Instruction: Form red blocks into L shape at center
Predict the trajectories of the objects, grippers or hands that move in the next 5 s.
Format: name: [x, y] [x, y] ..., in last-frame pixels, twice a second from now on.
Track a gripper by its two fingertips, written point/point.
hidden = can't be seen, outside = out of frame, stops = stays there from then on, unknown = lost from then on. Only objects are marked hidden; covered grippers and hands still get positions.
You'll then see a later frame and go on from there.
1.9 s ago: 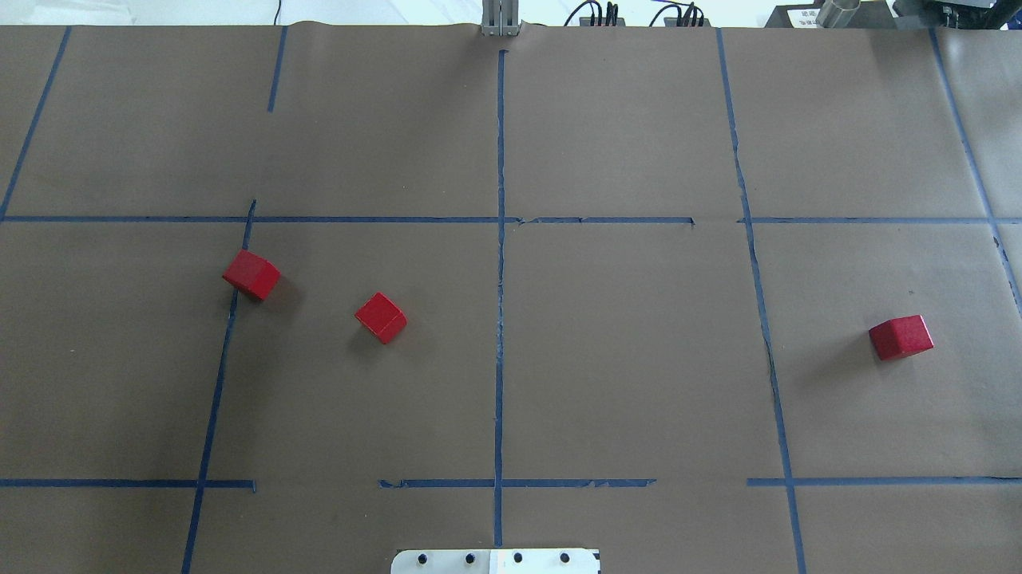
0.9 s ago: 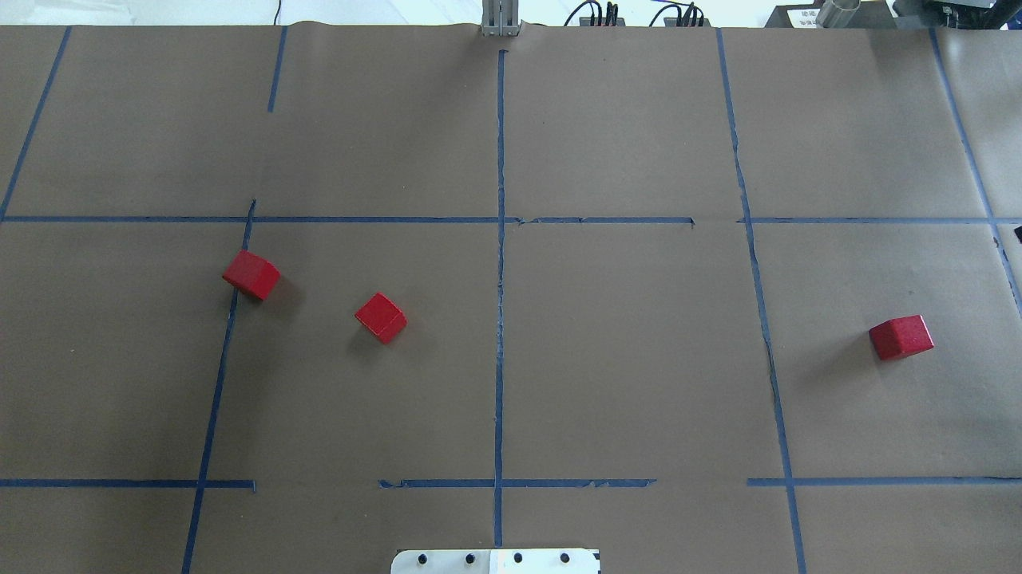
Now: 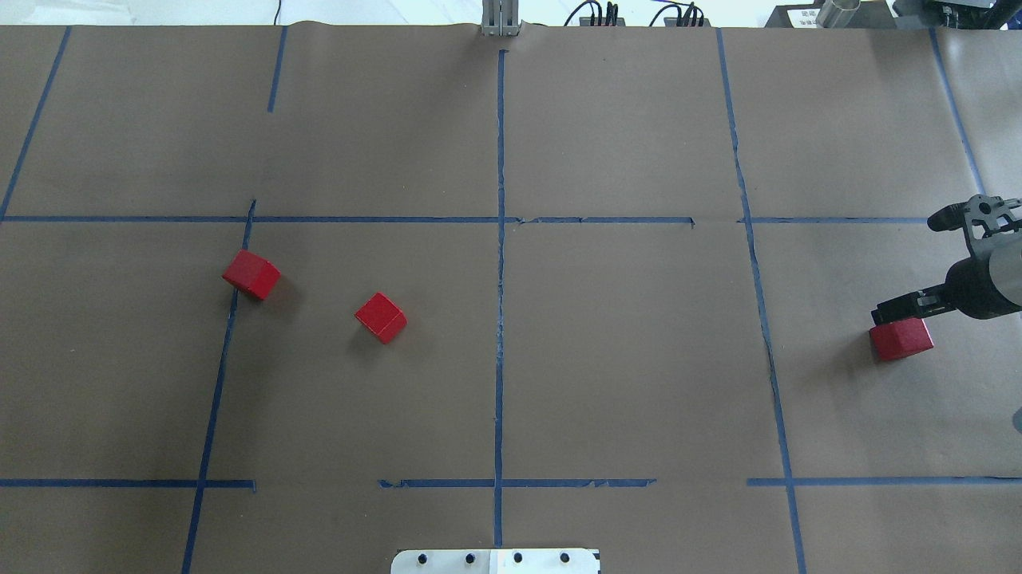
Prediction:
red cube: [901, 338] [901, 338] [851, 311] [800, 284] [663, 276] [540, 291] [507, 308] [497, 317] stops
robot's right gripper: [873, 319]/[925, 308] [875, 347]/[927, 334] [871, 348]/[901, 340] [786, 298]/[818, 291] [638, 280]/[673, 276] [516, 296]/[552, 295] [484, 319]/[519, 320] [477, 327]/[512, 329] [466, 326]/[522, 328] [465, 299]/[526, 301] [533, 230]/[595, 227]

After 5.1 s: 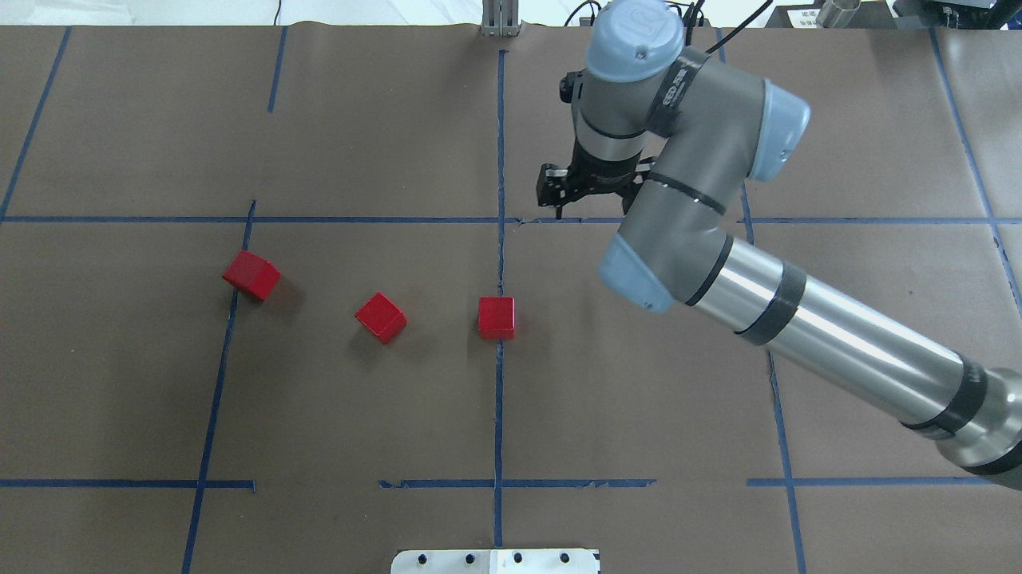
red cube: [380, 317] [380, 317] [380, 317] [380, 317] [380, 317] [380, 317] [380, 317] [381, 316] [387, 287] [432, 254] [479, 245]
robot's left gripper: outside outside [93, 169]/[136, 205] [233, 207]/[268, 250] [322, 260]/[361, 300] [344, 280]/[385, 318] [358, 305]/[400, 340] [374, 311]/[404, 333] [377, 284]/[408, 296] [417, 253]/[451, 257] [466, 247]/[499, 249]
robot's right gripper: [560, 215]/[622, 211] [752, 147]/[809, 130] [954, 163]/[1004, 135] outside outside outside stops

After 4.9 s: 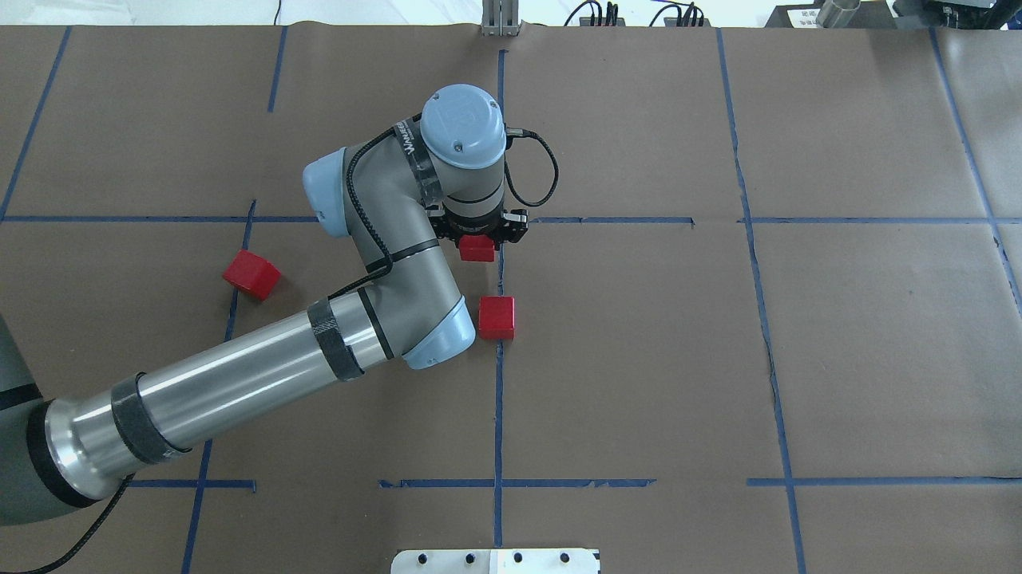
red cube: [477, 242] [492, 266] [493, 275] [495, 283] stops
robot's left gripper: [462, 245]/[496, 247] [477, 268]/[511, 270] [479, 278]/[512, 280] [480, 286]/[514, 286] [482, 292]/[516, 292] [482, 294]/[516, 295] [482, 294]/[516, 295] [479, 296]/[514, 296] [471, 291]/[528, 292] [471, 269]/[531, 268] [441, 231]/[503, 230]

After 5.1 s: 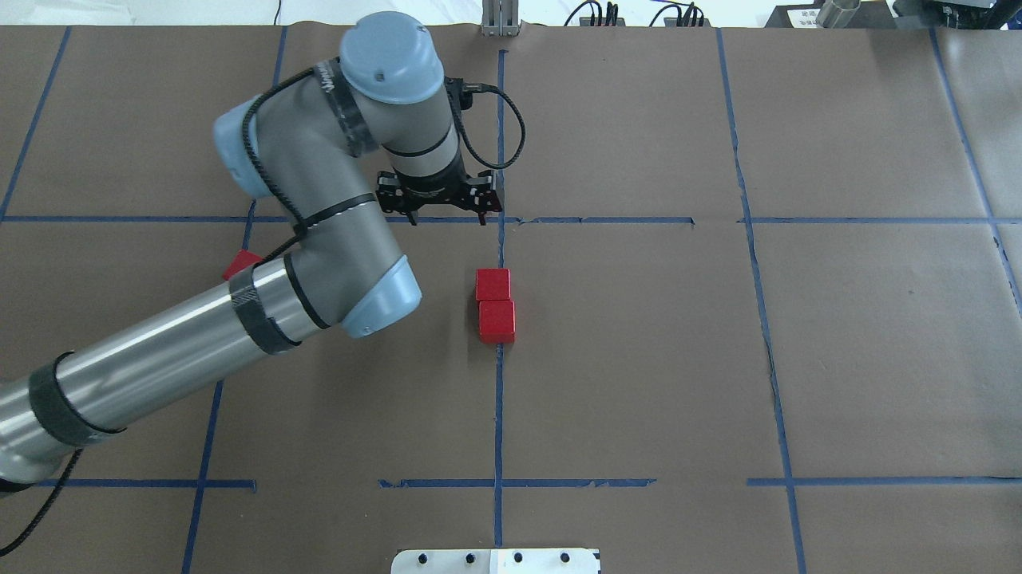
red cube: [251, 274] [251, 274] [251, 274] [251, 274] [251, 275] [257, 276] [282, 274] [332, 259] [375, 251] [415, 259] [442, 273]
robot's left gripper: [418, 223]/[481, 223] [288, 204]/[346, 220] [226, 214]/[278, 236] [221, 231]/[273, 251] [232, 261]/[283, 280] [241, 273]/[286, 289] [265, 271]/[296, 280] [308, 259]/[342, 247] [364, 266]/[387, 238] [410, 274]/[422, 241] [438, 298]/[449, 266]

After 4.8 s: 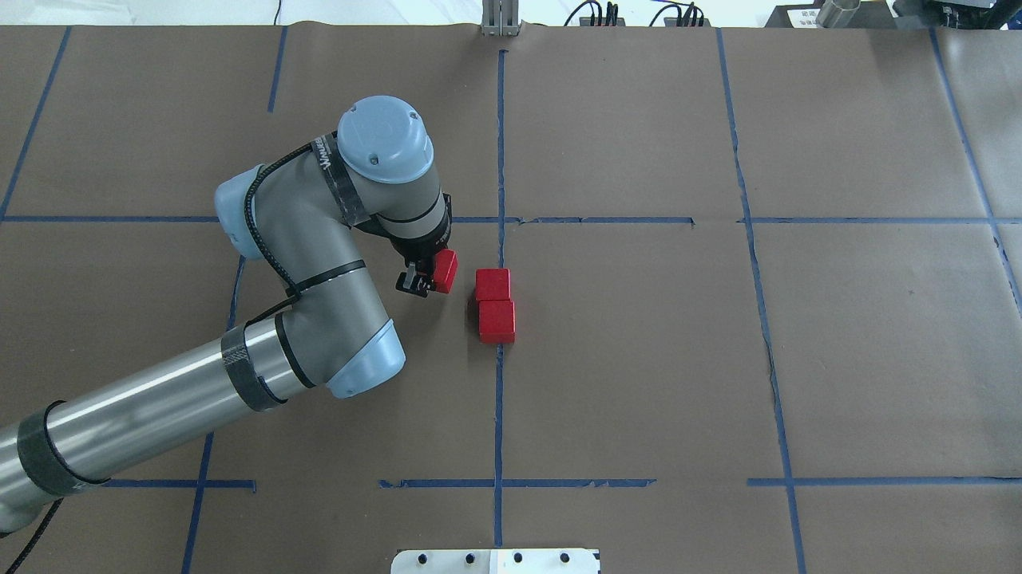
red cube: [438, 268] [447, 280] [450, 282] [451, 282] [453, 286] stops
robot's left gripper: [430, 287]/[441, 254] [444, 303]/[453, 272] [449, 302]/[453, 270] [452, 302]/[453, 270] [454, 306]/[456, 274] [456, 309]/[458, 277] [457, 306]/[459, 274] [459, 306]/[461, 274] [460, 306]/[462, 274] [458, 307]/[462, 275] [451, 318]/[468, 265]

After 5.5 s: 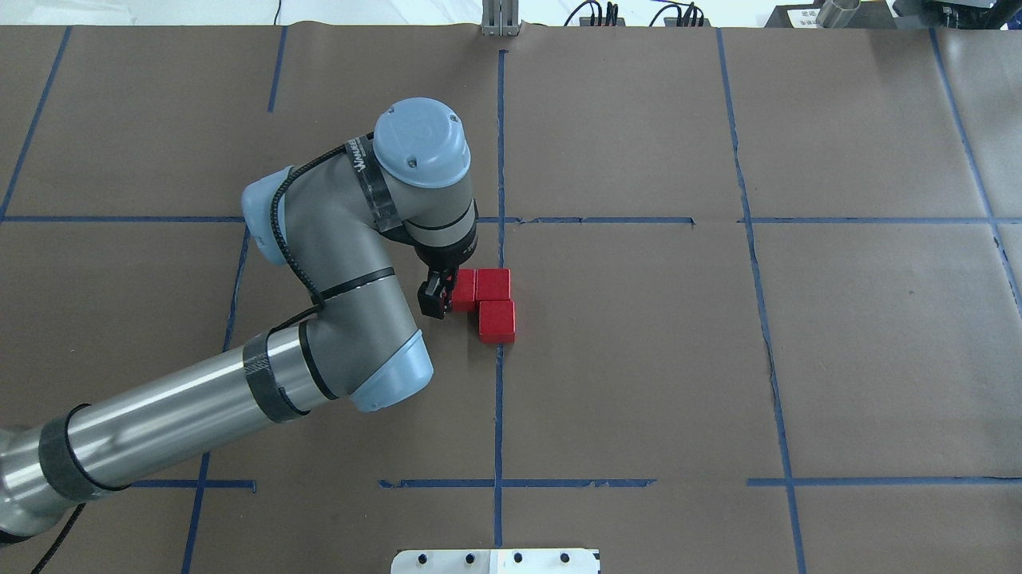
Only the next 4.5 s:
robot's left gripper: [445, 308]/[465, 253] [344, 284]/[387, 235] [161, 251]/[229, 230] outside outside outside outside outside outside outside

